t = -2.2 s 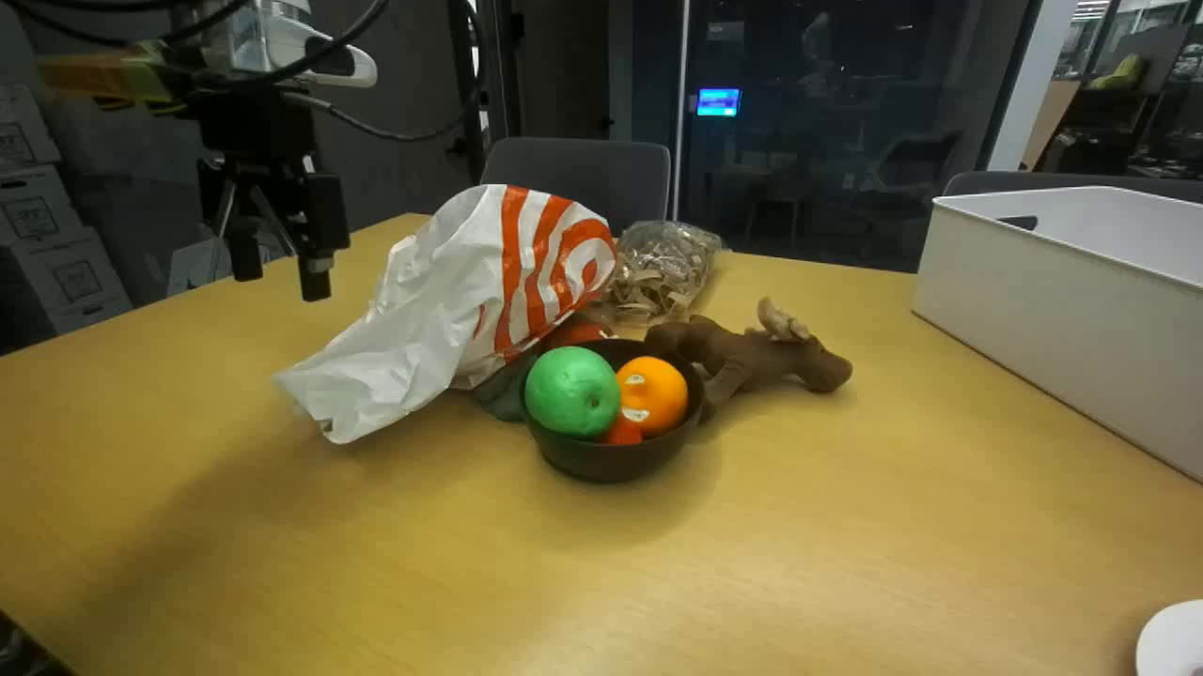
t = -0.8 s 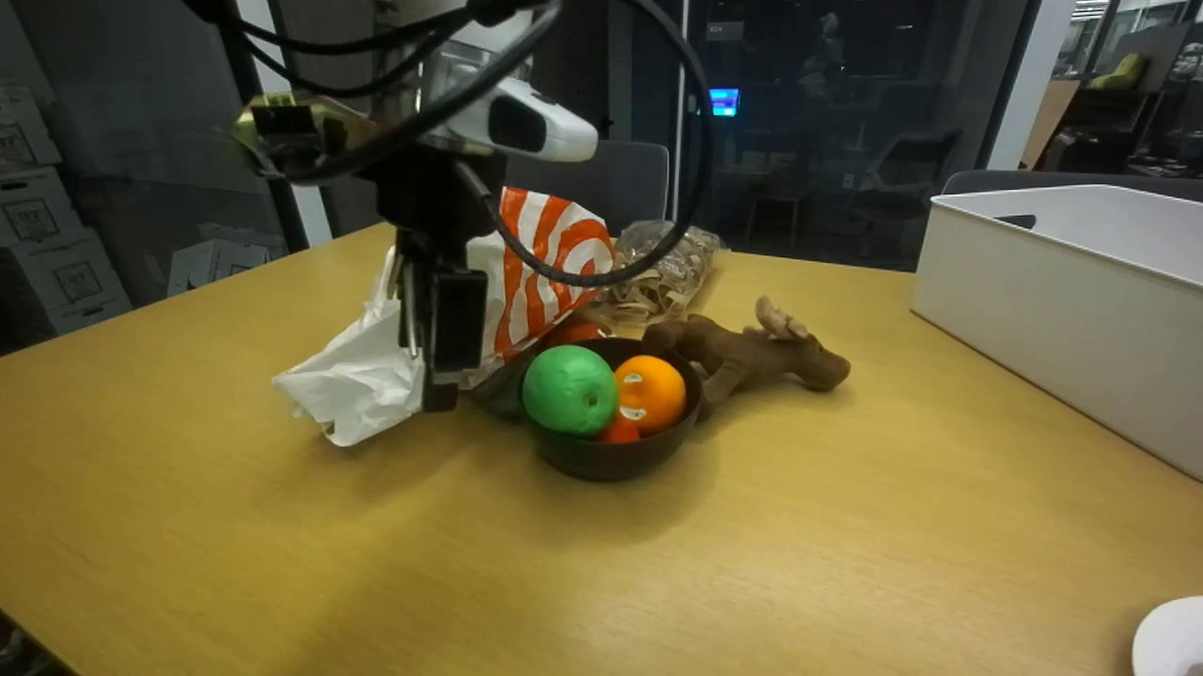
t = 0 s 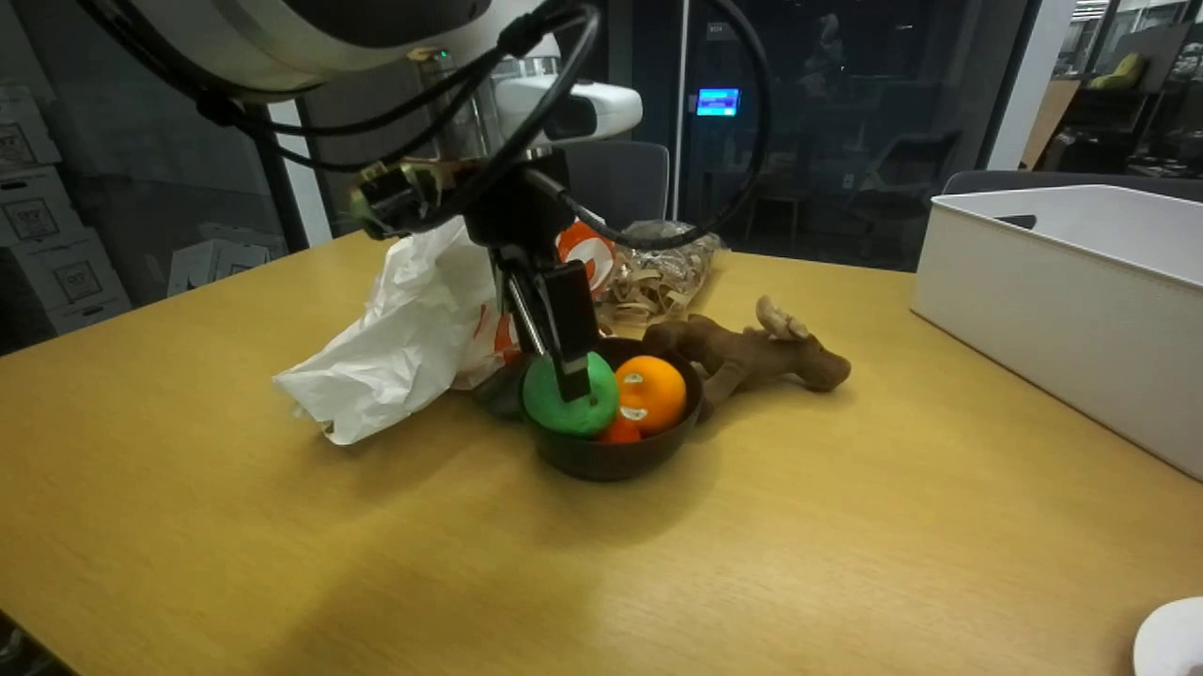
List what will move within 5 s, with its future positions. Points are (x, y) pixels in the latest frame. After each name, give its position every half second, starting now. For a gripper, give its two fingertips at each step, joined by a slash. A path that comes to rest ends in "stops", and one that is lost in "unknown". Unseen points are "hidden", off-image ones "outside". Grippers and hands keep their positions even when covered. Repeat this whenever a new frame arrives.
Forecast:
green apple: (571, 392) (573, 394) (538, 338) (493, 279) (355, 240) hidden hidden hidden hidden hidden hidden
gripper: (575, 397)/(535, 355) (578, 422)/(549, 387) (579, 403)/(554, 367) (501, 297)/(465, 265) (371, 252)/(320, 222) (398, 311)/(352, 292) (482, 277)/(446, 264) (531, 266)/(497, 256) (477, 314)/(440, 288) (407, 275)/(357, 229) (487, 296)/(461, 233)

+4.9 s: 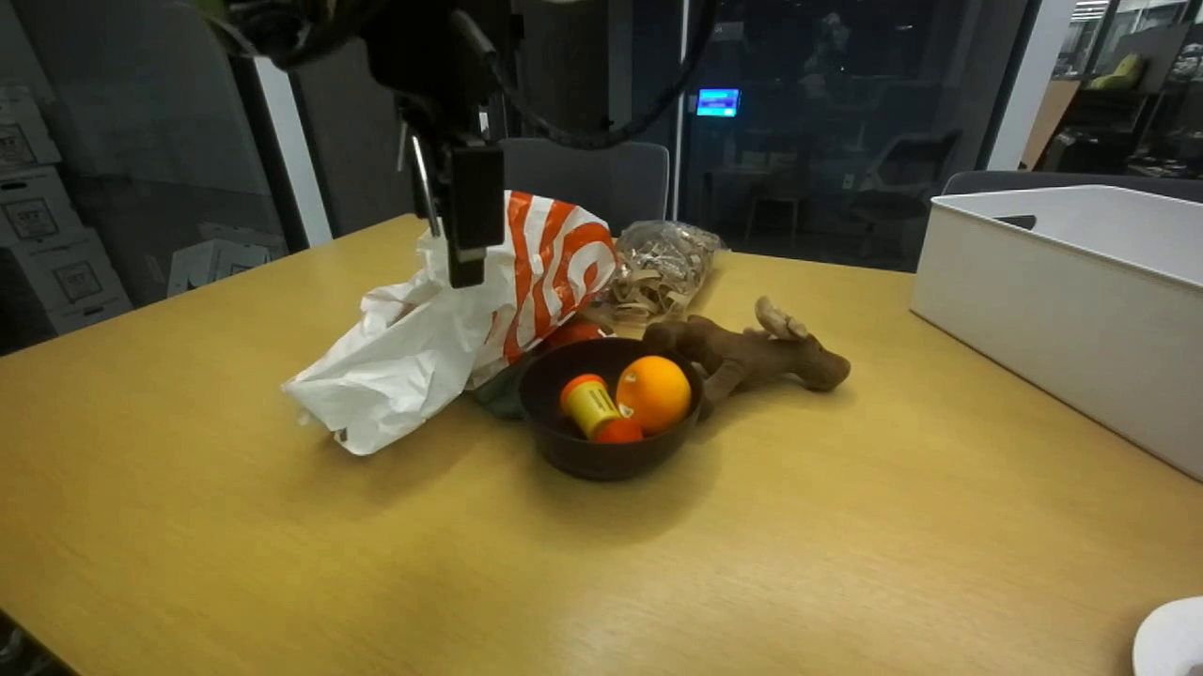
orange fruit: (652, 392) (652, 392) (652, 392) (656, 393) (659, 394) (634, 325) (603, 246) (530, 265) (457, 284) (393, 300) (451, 263)
gripper: (464, 283)/(429, 222) (551, 331)/(541, 272) (628, 392)/(625, 339) (645, 406)/(646, 356) (651, 421)/(653, 380) (656, 385)/(655, 345) (604, 272)/(586, 234) (472, 173)/(438, 143) (366, 226)/(322, 191) (403, 316)/(367, 290) (463, 276)/(431, 253)

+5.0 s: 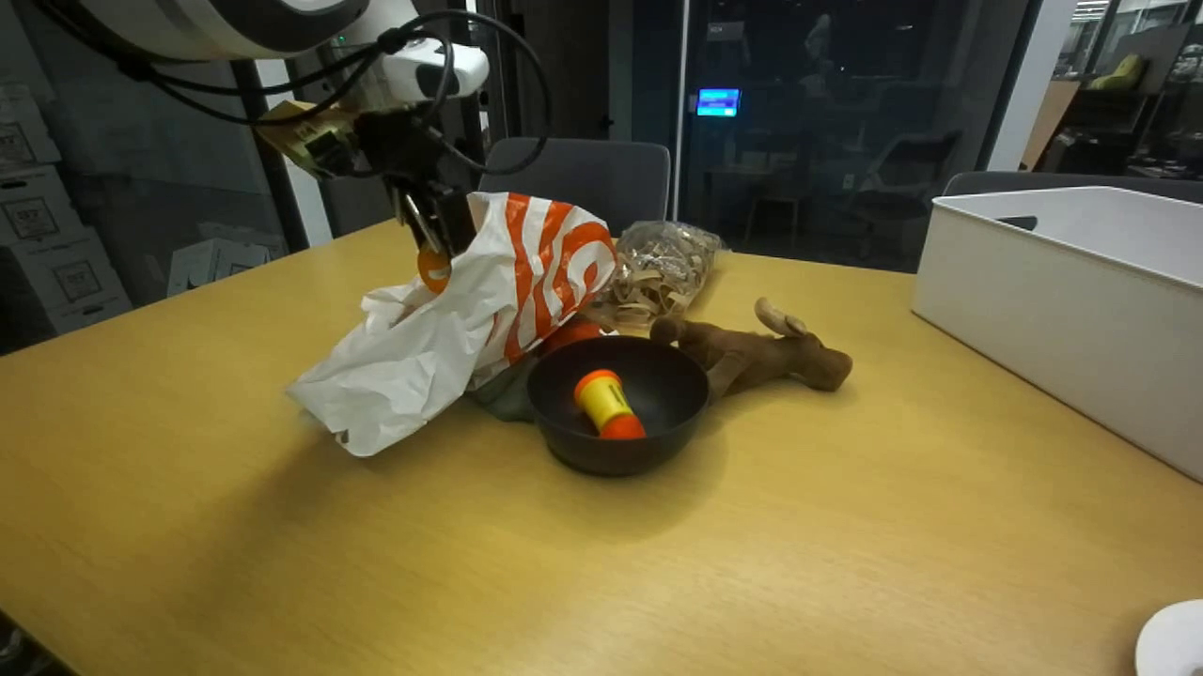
small yellow tub with orange lid: (601, 400) (601, 400) (601, 400) (601, 400) (601, 400) (601, 400) (601, 400) (602, 399) (603, 397) (606, 387) (621, 366)
red toy strawberry: (622, 430) (622, 430) (622, 430) (622, 430) (622, 430) (622, 430) (622, 430) (622, 430) (623, 427) (631, 412) (647, 417)
gripper: (463, 276)/(431, 253) (500, 288)/(474, 269) (502, 289)/(472, 265) (440, 246)/(393, 212) (490, 226)/(452, 168) (525, 301)/(517, 240) (571, 367)/(575, 313) (589, 406)/(598, 357) (587, 420)/(603, 375) (601, 427)/(614, 390) (611, 405)/(621, 378)

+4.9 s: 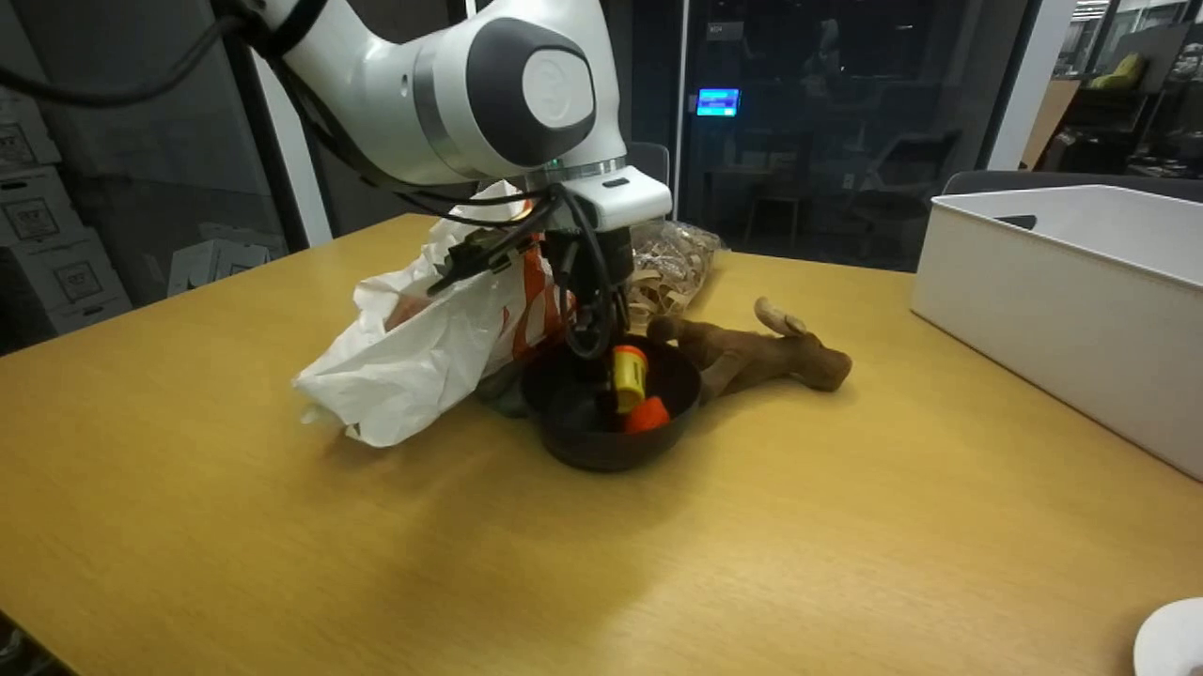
small yellow tub with orange lid: (624, 377) (599, 289) (550, 205) (423, 191) (369, 240) (442, 273) hidden hidden hidden hidden hidden
gripper: (609, 411)/(619, 383) (610, 342)/(614, 314) (553, 238)/(541, 212) (424, 196)/(401, 174) (367, 291)/(340, 270) (461, 313)/(442, 298) (504, 323)/(491, 309) (518, 319)/(502, 294) (471, 256)/(443, 217) (476, 231)/(452, 172) (531, 319)/(534, 253)

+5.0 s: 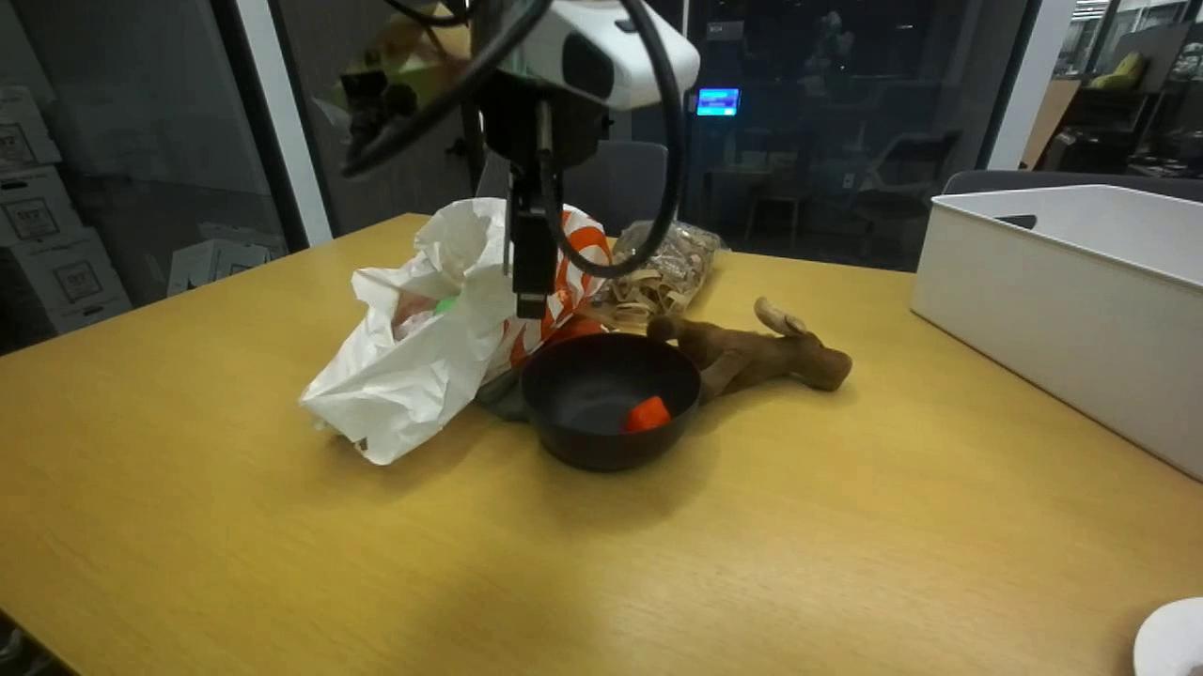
red toy strawberry: (647, 417) (647, 417) (647, 417) (647, 417) (647, 417) (649, 404) (654, 376) (613, 223) (472, 165) (408, 227) hidden
gripper: (531, 319)/(534, 253) (561, 395)/(582, 337) (577, 427)/(612, 375) (587, 436)/(628, 388) (610, 453)/(654, 406) (627, 451)/(655, 421) (638, 397)/(660, 372) (602, 249)/(613, 220) (466, 191)/(467, 167) (402, 272)/(394, 250) (479, 313)/(469, 297)

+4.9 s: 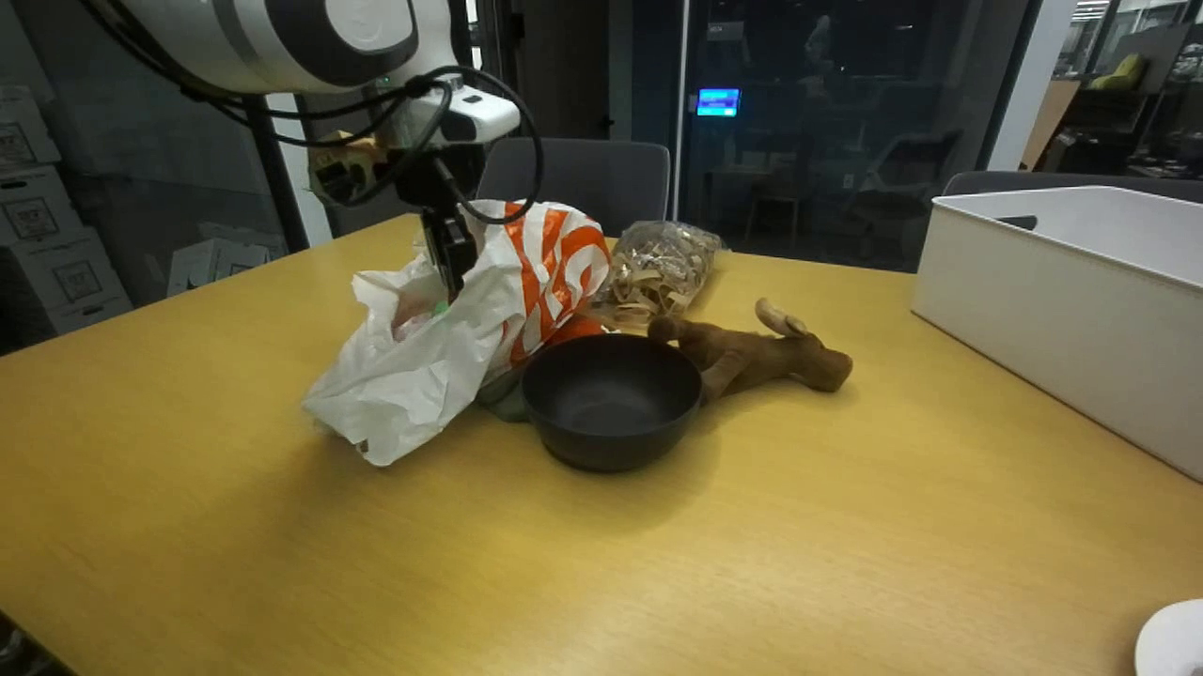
gripper: (470, 313)/(460, 296) (507, 326)/(495, 303) (485, 291)/(454, 259) (464, 198)/(424, 139) (599, 182)/(568, 107) (689, 237)/(657, 180) (745, 347)/(713, 297) (721, 324)/(694, 283) (708, 351)/(683, 315) (703, 351)/(689, 332) (698, 344)/(695, 340)

